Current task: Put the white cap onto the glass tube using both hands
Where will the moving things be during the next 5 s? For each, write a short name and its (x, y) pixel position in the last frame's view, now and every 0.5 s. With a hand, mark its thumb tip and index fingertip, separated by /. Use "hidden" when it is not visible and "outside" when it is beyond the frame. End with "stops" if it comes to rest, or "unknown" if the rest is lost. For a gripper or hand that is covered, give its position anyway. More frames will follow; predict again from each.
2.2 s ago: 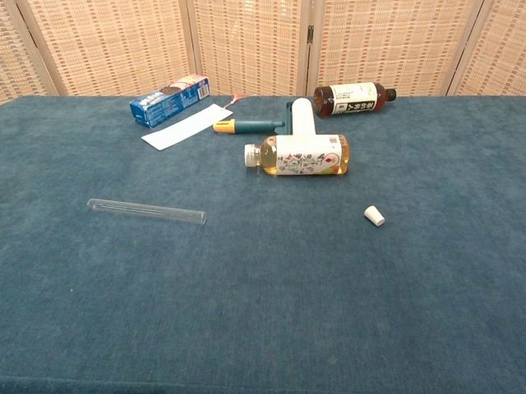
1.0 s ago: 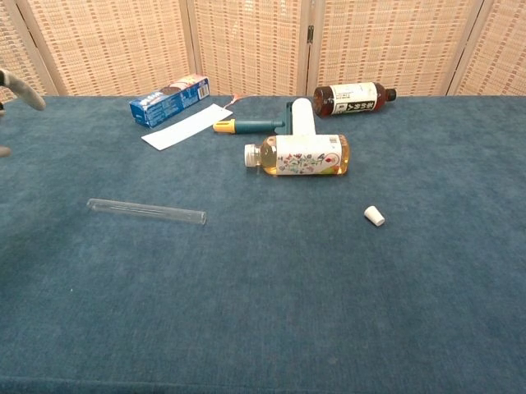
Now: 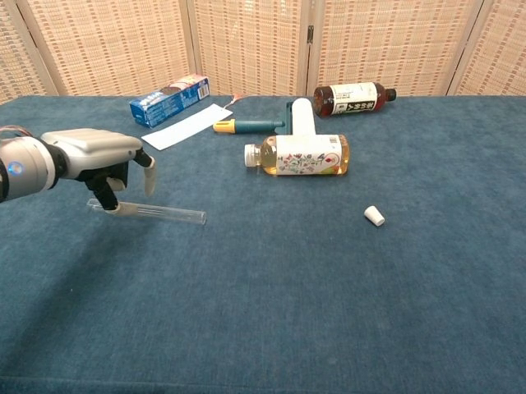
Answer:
clear glass test tube: (147, 211) (147, 211) (146, 212) (144, 209) (131, 190) (107, 162) (92, 169) (89, 181) (87, 188) (89, 194) (91, 196)
small white cap: (374, 216) (374, 216) (374, 216) (374, 216) (374, 216) (374, 216) (374, 216) (374, 216) (374, 216) (375, 217) (383, 221)
left robot hand: (136, 209)/(150, 193) (148, 218)/(158, 204) (150, 219)/(157, 206) (148, 217)/(152, 203) (135, 198)/(138, 183) (109, 170)/(112, 153) (93, 178)/(97, 160) (90, 190)/(95, 172) (89, 197)/(94, 179) (90, 203)/(96, 185) (91, 205)/(97, 188)
right robot hand: outside outside outside outside outside outside (450, 144)/(406, 148) (403, 178)/(370, 184) (393, 195)/(365, 201) (396, 202)/(368, 210) (415, 202)/(382, 207)

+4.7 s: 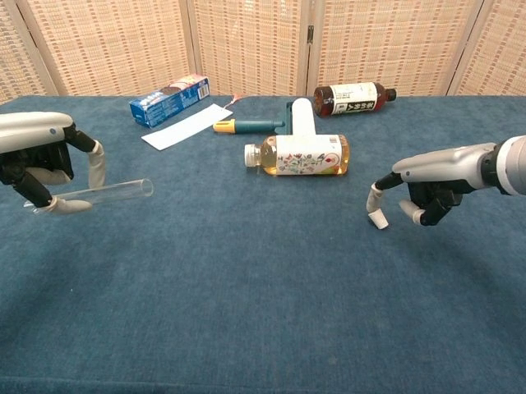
clear glass test tube: (90, 196) (91, 196) (88, 193) (88, 198) (89, 205) (90, 209) (90, 210) (88, 209) (86, 210) (84, 208) (91, 186)
small white cap: (378, 218) (387, 222) (387, 222) (387, 222) (387, 222) (387, 222) (387, 222) (387, 222) (387, 222) (387, 219) (382, 186)
left robot hand: (90, 205)/(96, 188) (92, 205)/(98, 188) (89, 202)/(95, 184) (89, 208)/(95, 190) (90, 214)/(96, 196) (91, 218)/(97, 200) (91, 219)/(97, 201) (89, 219)/(95, 201) (87, 219)/(93, 201) (85, 216)/(91, 198) (92, 195)/(97, 177)
right robot hand: (401, 204)/(372, 212) (424, 200)/(389, 204) (438, 172)/(394, 130) (428, 168)/(403, 143) (416, 202)/(395, 180) (406, 223)/(388, 205) (399, 225)/(384, 209) (397, 225)/(384, 210) (393, 224)/(383, 212) (391, 222)/(382, 211) (387, 189)/(379, 176)

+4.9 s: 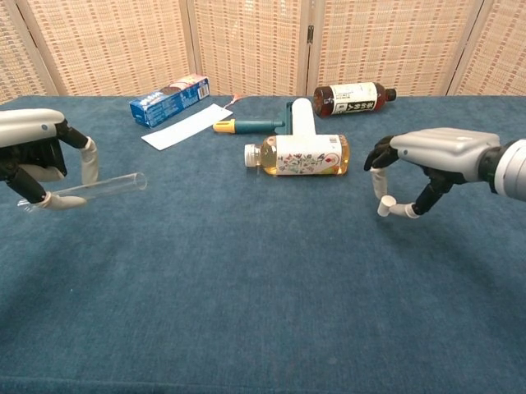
clear glass test tube: (83, 192) (122, 161) (161, 144) (188, 134) (196, 133) (200, 137) (203, 141) (202, 145) (200, 147) (201, 148) (203, 152)
small white cap: (386, 206) (367, 108) (321, 68) (286, 63) (275, 69) (270, 73) (265, 78) (264, 86) (264, 88) (261, 87) (258, 91)
left robot hand: (85, 201)/(90, 183) (123, 171)/(127, 155) (161, 154)/(163, 138) (188, 145)/(189, 130) (196, 145)/(198, 129) (200, 148)/(202, 132) (202, 152)/(204, 136) (200, 155)/(203, 140) (200, 157)/(203, 142) (201, 159)/(203, 144) (202, 162)/(204, 147)
right robot hand: (390, 209)/(382, 197) (374, 109)/(365, 94) (331, 68)/(319, 55) (296, 62)/(285, 49) (285, 68)/(273, 55) (280, 74)/(269, 60) (275, 80)/(265, 66) (274, 88)/(263, 73) (273, 89)/(263, 76) (270, 89)/(259, 75) (267, 93)/(256, 79)

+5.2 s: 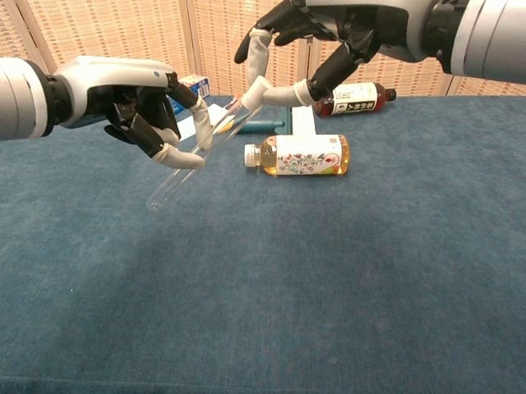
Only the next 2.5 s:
clear glass test tube: (204, 154) (202, 154) (189, 160) (159, 174) (167, 197) (180, 211)
small white cap: (256, 94) (256, 98) (248, 121) (225, 164) (232, 201) (231, 233)
left robot hand: (203, 163)/(205, 148) (202, 163)/(205, 148) (190, 169)/(193, 154) (163, 182)/(167, 167) (173, 204)/(177, 190) (174, 198)/(189, 178)
right robot hand: (265, 96)/(255, 82) (263, 102)/(252, 87) (285, 102)/(275, 70) (343, 90)/(328, 12) (414, 86)/(390, 0) (459, 93)/(422, 1)

